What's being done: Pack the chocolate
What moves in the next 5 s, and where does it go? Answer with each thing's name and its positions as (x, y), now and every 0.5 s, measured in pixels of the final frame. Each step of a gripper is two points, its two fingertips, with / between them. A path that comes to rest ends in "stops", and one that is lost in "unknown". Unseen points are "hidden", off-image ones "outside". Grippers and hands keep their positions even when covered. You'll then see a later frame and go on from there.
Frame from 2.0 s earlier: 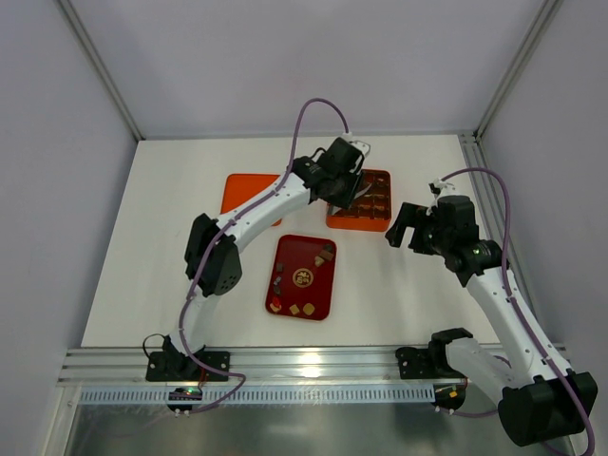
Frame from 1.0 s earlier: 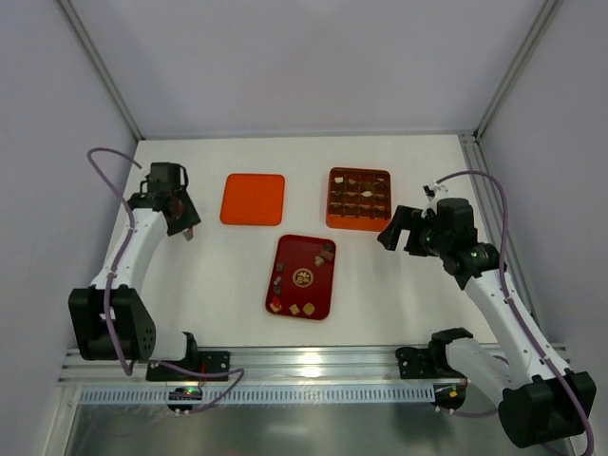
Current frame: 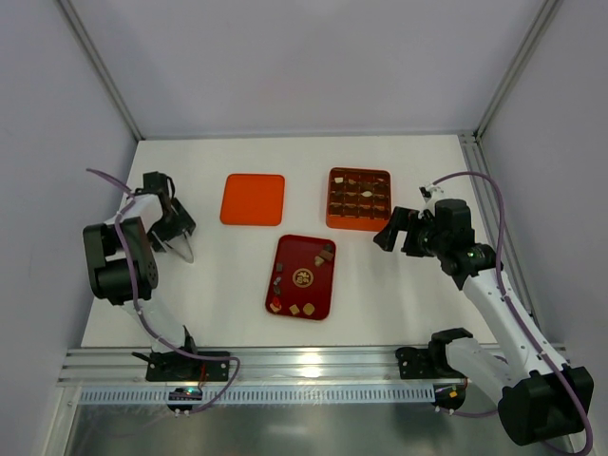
flat orange lid: (253, 199) (253, 199) (253, 199) (253, 199) (255, 199) (258, 198) (260, 199) (259, 191) (260, 188) (260, 182) (268, 174)
robot's left gripper: (167, 250)/(189, 235) (171, 172)/(190, 160) (214, 195)/(225, 190) (223, 199)/(230, 197) (229, 197)/(229, 197) (231, 197)/(231, 197) (232, 199)/(232, 199) (229, 192)/(229, 192) (231, 192)/(231, 192) (229, 190)/(230, 189) (237, 175)/(257, 175)
robot's right gripper: (376, 238)/(404, 241) (372, 237)/(399, 241) (352, 206)/(378, 210) (331, 194)/(357, 198) (296, 184)/(320, 187) (282, 183)/(304, 186) (275, 191)/(298, 194) (274, 191)/(297, 195) (264, 185)/(278, 191) (268, 186)/(269, 187) (280, 176)/(281, 177)

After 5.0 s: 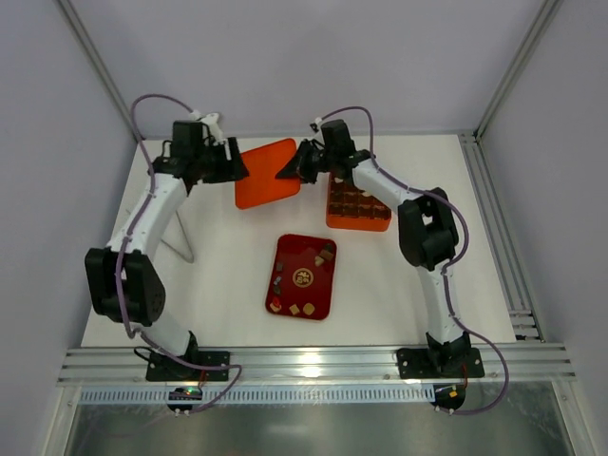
flat orange lid: (267, 174) (275, 176) (283, 178) (286, 180) (294, 174) (334, 150) (360, 170) (366, 173) (363, 174) (362, 183) (361, 187)
robot's left gripper: (230, 176)/(248, 174) (276, 193)/(297, 212) (272, 190)/(288, 211) (278, 193)/(285, 203) (288, 195)/(288, 195) (330, 168)/(330, 169) (359, 177)/(360, 177) (356, 170)/(357, 170) (353, 174)/(353, 174) (351, 181)/(352, 181) (349, 185)/(349, 184)
robot's right gripper: (278, 177)/(279, 178) (299, 174)/(300, 175) (300, 185)/(301, 187) (299, 187)/(300, 188) (304, 166)/(315, 186) (376, 131)/(386, 151) (394, 162)/(414, 180) (392, 175)/(414, 192) (386, 180)/(407, 196) (382, 182)/(403, 198) (376, 184)/(397, 199)

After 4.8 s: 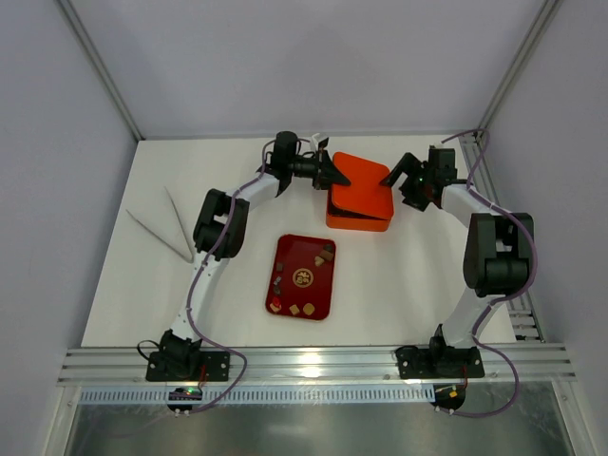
flat orange lid: (362, 185) (359, 190) (355, 192) (350, 193) (347, 194) (341, 194) (336, 194) stops
orange chocolate box with compartments: (359, 199) (359, 199) (359, 199) (359, 199) (357, 199) (356, 199) (355, 199) (351, 200) (347, 200) (344, 200) (342, 200)
robot's left gripper: (350, 184)/(350, 184) (345, 192)/(347, 185) (340, 196)/(343, 187) (334, 197)/(339, 187) (330, 200)/(336, 190) (323, 198)/(329, 188) (318, 201)/(326, 190) (313, 201)/(322, 192) (310, 198)/(320, 190) stops
robot's right gripper: (381, 183)/(402, 199) (374, 185)/(395, 200) (373, 186)/(394, 201) (373, 186)/(394, 201) (373, 185)/(394, 200) (371, 185)/(391, 200) (367, 187)/(386, 201) (363, 188)/(383, 202) (358, 191)/(378, 204) (354, 194)/(375, 206) (351, 195)/(372, 207)

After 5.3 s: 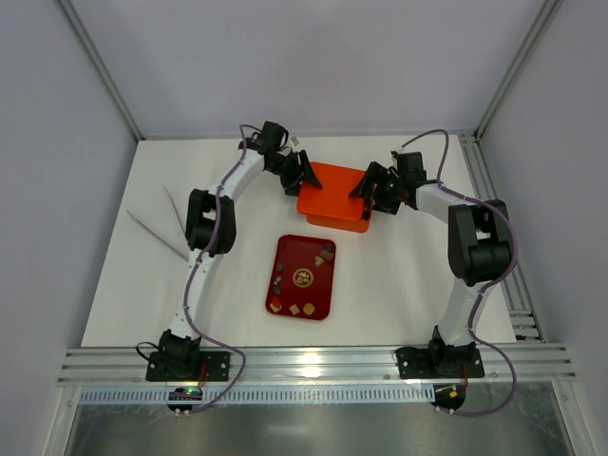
orange chocolate box with compartments: (341, 199) (339, 199) (337, 199) (334, 199) (333, 199) (333, 199) (332, 199) stops
robot's left gripper: (312, 196)/(322, 188) (309, 197)/(325, 188) (308, 197)/(327, 187) (307, 192)/(327, 183) (306, 190)/(327, 181) (306, 191)/(328, 183) (305, 190)/(328, 182) (303, 192)/(327, 184) (300, 190)/(326, 182) (297, 186)/(322, 177) (285, 186)/(310, 176)
robot's right gripper: (351, 195)/(371, 206) (348, 194)/(369, 205) (347, 194)/(367, 205) (344, 195)/(365, 205) (341, 196)/(363, 206) (341, 197)/(363, 207) (340, 198)/(362, 207) (338, 199)/(361, 208) (337, 198)/(359, 208) (339, 196)/(361, 207) (341, 194)/(362, 205)

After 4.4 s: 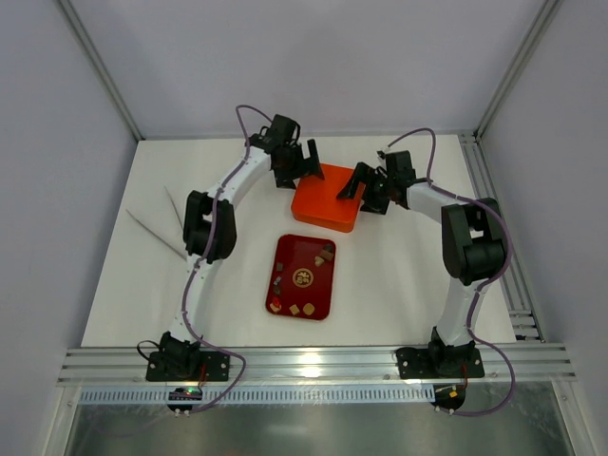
robot's left gripper: (298, 186)/(323, 177) (286, 184)/(312, 174) (283, 210)/(307, 199) (291, 209)/(314, 196) (295, 207)/(317, 193) (298, 198)/(319, 184) (294, 203)/(317, 189) (299, 224)/(318, 205) (318, 212)/(333, 191) (321, 213)/(336, 193) (303, 197)/(326, 181)
robot's right gripper: (339, 196)/(360, 207) (341, 194)/(362, 205) (341, 194)/(362, 206) (342, 194)/(362, 205) (341, 193)/(362, 204) (342, 193)/(362, 204) (342, 193)/(362, 204) (342, 192)/(362, 204) (341, 193)/(362, 204) (341, 192)/(361, 204) (349, 186)/(369, 198)

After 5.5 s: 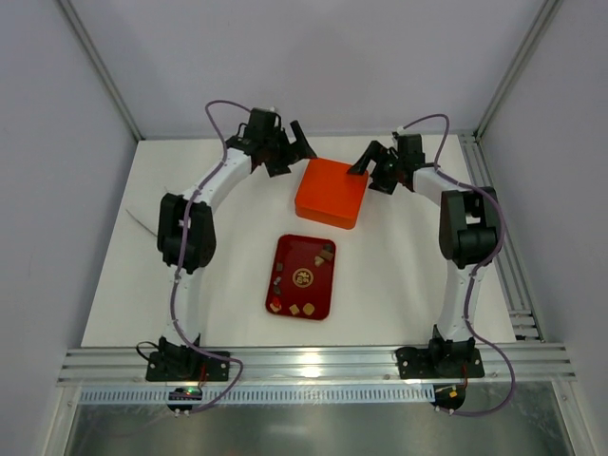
robot's left gripper: (292, 169)/(316, 156) (298, 182)/(321, 170) (299, 182)/(321, 170) (299, 180)/(320, 167) (303, 181)/(324, 169) (303, 184)/(323, 172) stops
robot's right gripper: (349, 171)/(369, 184) (350, 167)/(370, 180) (350, 168)/(369, 180) (351, 169)/(366, 180) (353, 170)/(365, 179) (354, 170)/(364, 178) (351, 176)/(365, 187) (355, 202)/(367, 213) (356, 210)/(364, 218) (354, 211)/(360, 217) (351, 211)/(357, 216)

